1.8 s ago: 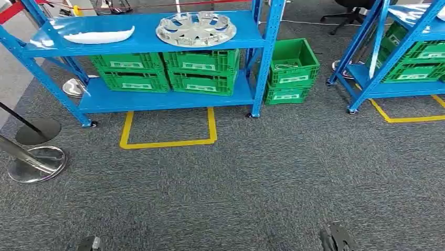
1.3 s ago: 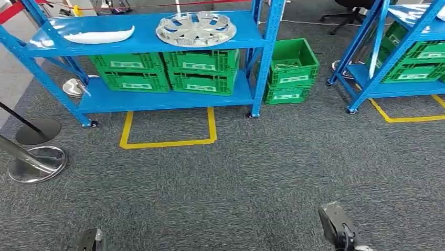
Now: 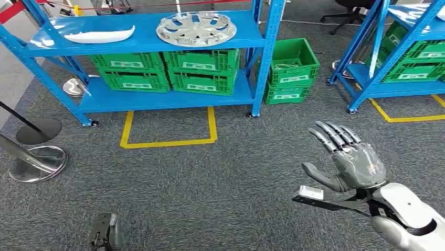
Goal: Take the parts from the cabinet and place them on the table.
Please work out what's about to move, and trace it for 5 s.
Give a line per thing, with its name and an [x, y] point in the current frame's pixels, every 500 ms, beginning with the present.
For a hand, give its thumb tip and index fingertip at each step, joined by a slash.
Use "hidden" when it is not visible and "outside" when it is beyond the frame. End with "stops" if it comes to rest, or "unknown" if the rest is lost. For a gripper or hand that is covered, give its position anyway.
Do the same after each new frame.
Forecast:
silver plastic hubcap: [196, 29] [196, 29] [196, 28] [197, 28] [197, 28] [181, 31] [180, 38] [185, 45] [186, 53] [189, 59] [191, 66]
right robot hand: [303, 164]/[309, 129] [290, 161]/[294, 127] [278, 159]/[282, 131] [275, 155]/[280, 127] [272, 157]/[275, 128] [270, 161]/[273, 132] [269, 163]/[272, 133] [266, 163]/[269, 132] [268, 164]/[270, 134] [272, 167]/[274, 137] [276, 170]/[278, 140]

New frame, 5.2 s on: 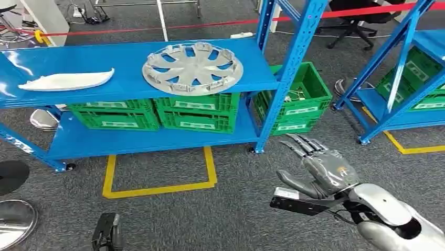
silver plastic hubcap: [193, 69] [188, 88] [186, 104] [188, 109] [190, 112] [207, 116] [219, 116] [208, 115] [195, 115] [188, 113] [195, 111]
right robot hand: [277, 171]/[280, 141] [277, 171]/[280, 143] [278, 170]/[280, 143] [273, 165]/[275, 135] [242, 152]/[242, 118] [202, 152]/[198, 114] [187, 167]/[183, 130] [184, 179]/[181, 145] [185, 175]/[185, 145] [179, 162]/[179, 132] [168, 156]/[167, 126]
left robot hand: [119, 223]/[107, 227] [120, 224]/[108, 229] [122, 224]/[109, 229] [123, 221]/[110, 226] [125, 220]/[112, 225] [135, 217]/[122, 221] [138, 215]/[126, 219] [143, 213]/[131, 217] [147, 214]/[133, 218] stops

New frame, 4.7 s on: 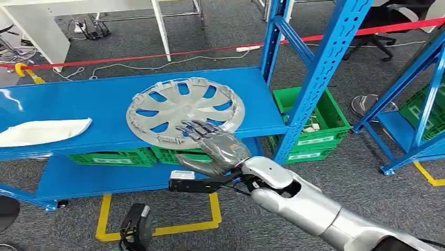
silver plastic hubcap: [186, 112] [196, 111] [187, 111] [192, 109] [184, 108] [184, 108] [184, 108] [184, 108] [185, 108] [183, 111] [164, 124]
right robot hand: [176, 157]/[176, 127] [164, 155]/[163, 126] [160, 154]/[159, 125] [158, 158]/[155, 128] [157, 162]/[154, 129] [155, 157]/[154, 126] [152, 149]/[152, 119] [150, 149]/[150, 120] [148, 165]/[144, 133] [150, 187]/[147, 155] [154, 185]/[151, 154]
left robot hand: [152, 214]/[138, 218] [149, 214]/[136, 218] [150, 213]/[137, 217] [151, 212]/[138, 216] [153, 211]/[140, 216] [154, 211]/[141, 216] [157, 211]/[145, 216] [161, 212]/[148, 216] [161, 213]/[148, 217] [159, 218]/[146, 222] [159, 221]/[147, 225]

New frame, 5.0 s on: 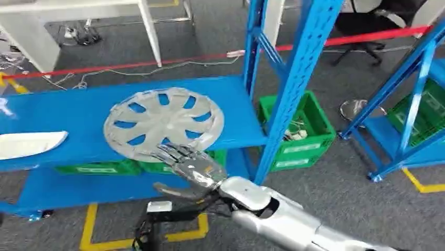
silver plastic hubcap: [164, 124] [188, 135] [201, 136] [213, 138] [203, 142] [191, 143] [194, 146] [190, 148] [195, 148] [186, 148] [185, 148]
right robot hand: [154, 185]/[151, 154] [150, 185]/[148, 154] [150, 183]/[148, 150] [150, 180]/[148, 147] [157, 172]/[157, 141] [172, 156]/[174, 129] [176, 157]/[181, 133] [175, 170]/[175, 144] [188, 179]/[180, 150] [194, 180]/[184, 149] [196, 186]/[187, 156]
left robot hand: [159, 221]/[147, 225] [157, 220]/[145, 224] [156, 219]/[143, 223] [155, 217]/[142, 221] [156, 217]/[143, 221] [161, 215]/[147, 218] [166, 210]/[152, 214] [156, 210]/[142, 215] [142, 215]/[129, 219] [138, 216]/[125, 220] [137, 216]/[122, 220]

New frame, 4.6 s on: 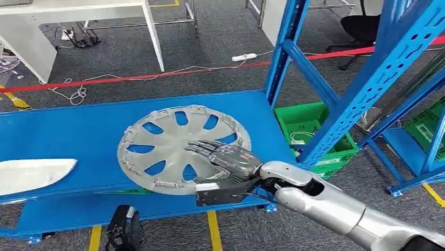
right robot hand: [195, 180]/[184, 148] [196, 188]/[188, 158] [198, 196]/[191, 169] [198, 204]/[190, 177] [193, 209]/[183, 181] [174, 206]/[164, 175] [174, 202]/[165, 172] [175, 187]/[176, 159] [176, 182]/[179, 154] [181, 184]/[184, 159] [189, 188]/[191, 163]
left robot hand: [138, 216]/[124, 220] [136, 216]/[122, 220] [135, 217]/[120, 221] [134, 217]/[120, 221] [134, 217]/[120, 221] [136, 215]/[122, 219] [141, 212]/[128, 216] [151, 206]/[138, 211] stops

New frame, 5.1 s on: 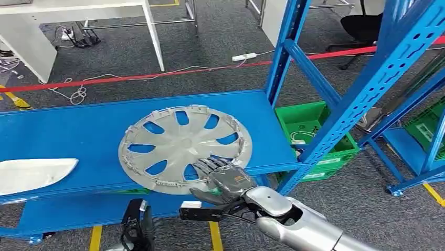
silver plastic hubcap: [186, 148] [186, 148] [186, 148] [186, 148] [186, 148] [188, 149] [194, 157] [194, 159] [176, 147] [132, 116] [118, 111]
right robot hand: [191, 189]/[193, 164] [191, 190]/[193, 164] [192, 190]/[194, 165] [195, 192]/[195, 165] [207, 194]/[197, 168] [212, 189]/[200, 174] [212, 197]/[204, 189] [211, 198]/[202, 189] [206, 189]/[192, 177] [195, 165]/[172, 149] [195, 171]/[175, 152]
left robot hand: [149, 207]/[136, 213] [150, 207]/[137, 213] [152, 206]/[139, 212] [153, 206]/[140, 211] [144, 211]/[131, 217] [140, 214]/[127, 218] [139, 214]/[126, 218] [139, 214]/[125, 218] [137, 213]/[124, 217] [133, 210]/[120, 215] [133, 209]/[120, 214]

